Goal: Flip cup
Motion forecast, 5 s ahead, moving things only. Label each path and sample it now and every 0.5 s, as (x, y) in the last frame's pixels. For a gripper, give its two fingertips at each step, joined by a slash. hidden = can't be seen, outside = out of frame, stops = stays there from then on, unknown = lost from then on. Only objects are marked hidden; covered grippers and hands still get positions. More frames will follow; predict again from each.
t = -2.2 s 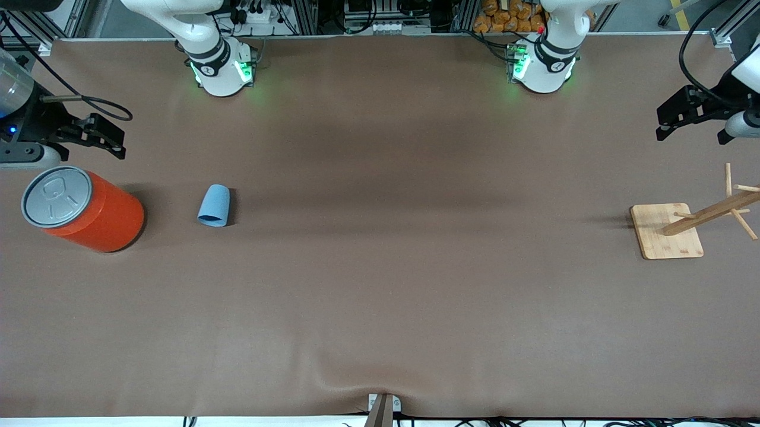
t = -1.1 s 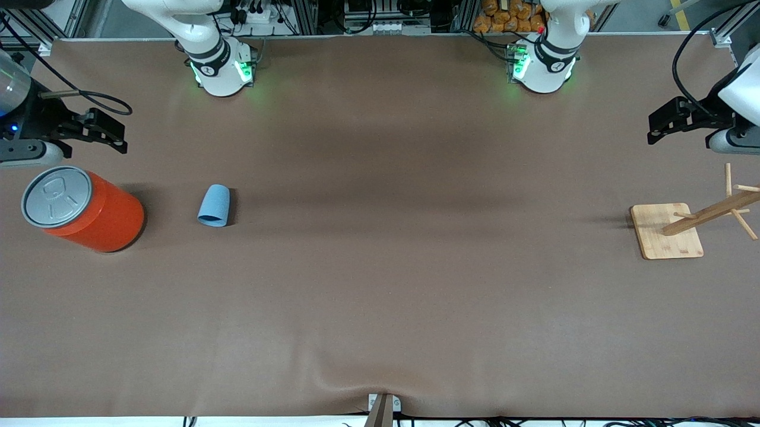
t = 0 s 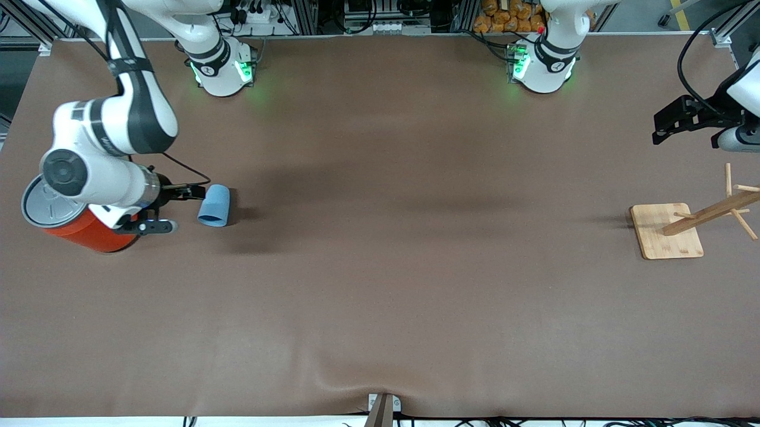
light blue cup: (215, 205) (215, 205) (214, 210) (213, 215) (256, 222) (356, 217) (393, 205) (403, 194) stops
robot's right gripper: (164, 197)/(199, 195) (186, 198)/(218, 196) (197, 201)/(227, 199) (197, 210)/(221, 208) (235, 217)/(261, 208) (343, 222)/(361, 204) (386, 213)/(395, 193) (399, 199)/(405, 180) (395, 203)/(401, 185) (395, 205)/(402, 182) (394, 203)/(402, 179)

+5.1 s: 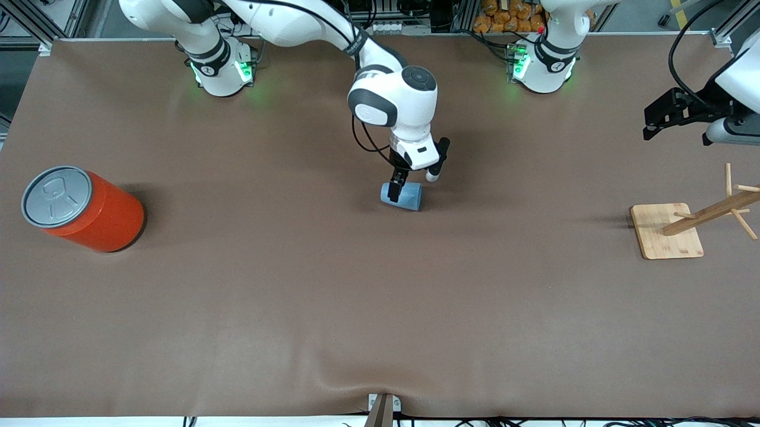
light blue cup: (401, 196) (401, 190) (403, 182) (404, 174) (404, 170) (404, 170) (404, 170) (404, 170) (404, 172) (409, 197) (422, 218)
robot's left gripper: (647, 136)/(702, 140) (622, 135)/(669, 143) (545, 149)/(582, 162) (465, 160)/(493, 172) (432, 162)/(452, 171) (433, 154)/(445, 161) (425, 161)/(434, 167) (413, 160)/(422, 166) (408, 164)/(411, 166) (412, 195)/(412, 196) (420, 214)/(421, 214)
robot's right gripper: (394, 200)/(404, 177) (348, 205)/(370, 181) (220, 231)/(262, 213) (141, 211)/(193, 207) (100, 188)/(148, 196) (72, 165)/(118, 175) (54, 165)/(102, 166) (48, 161)/(98, 157) (48, 156)/(98, 152) (44, 143)/(95, 139) (24, 142)/(81, 140)

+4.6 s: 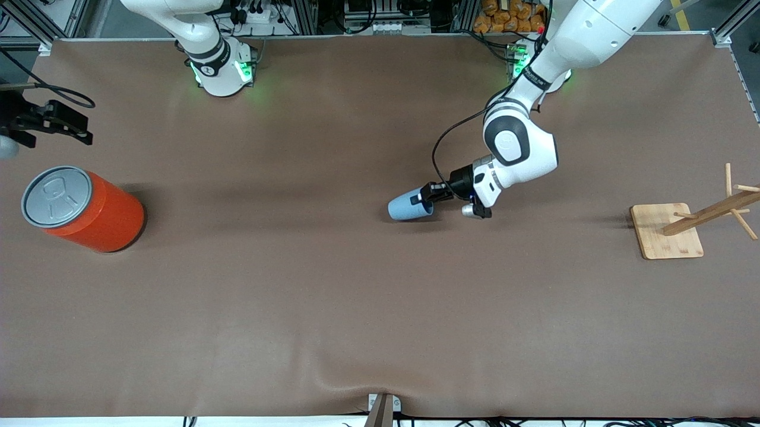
light blue cup: (411, 206) (426, 222) (429, 226) (429, 224) (433, 216) (428, 210) (423, 203) (418, 197) (417, 196) (417, 196) hidden
robot's left gripper: (412, 202)/(413, 202) (426, 219)/(427, 219) (429, 228)/(430, 228) (428, 225)/(429, 225) (428, 212)/(430, 212) (423, 199)/(425, 199) (408, 193)/(410, 193) (405, 194)/(407, 193) (405, 197)/(406, 196) (402, 202)/(409, 200) (403, 213)/(434, 204)
robot's right gripper: (37, 143)/(90, 140) (23, 142)/(80, 140) stops

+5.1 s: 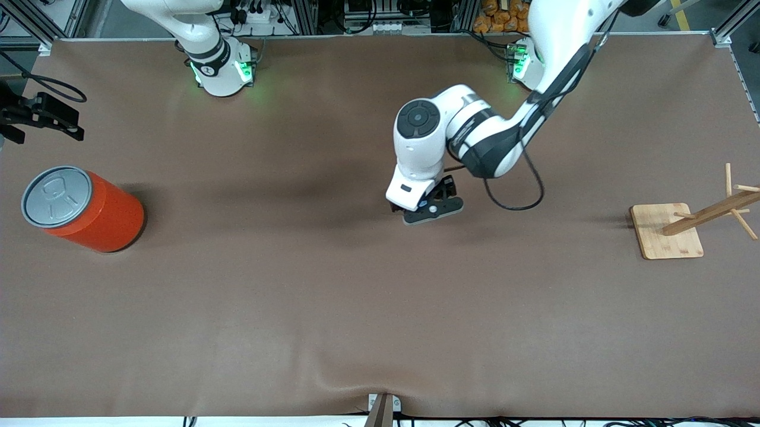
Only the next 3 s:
robot's left gripper: (406, 211)/(440, 202) (423, 214)/(458, 203) (489, 220)/(531, 215) (596, 204)/(643, 204) (647, 186)/(699, 185) (658, 181)/(713, 181) (665, 156)/(721, 155)

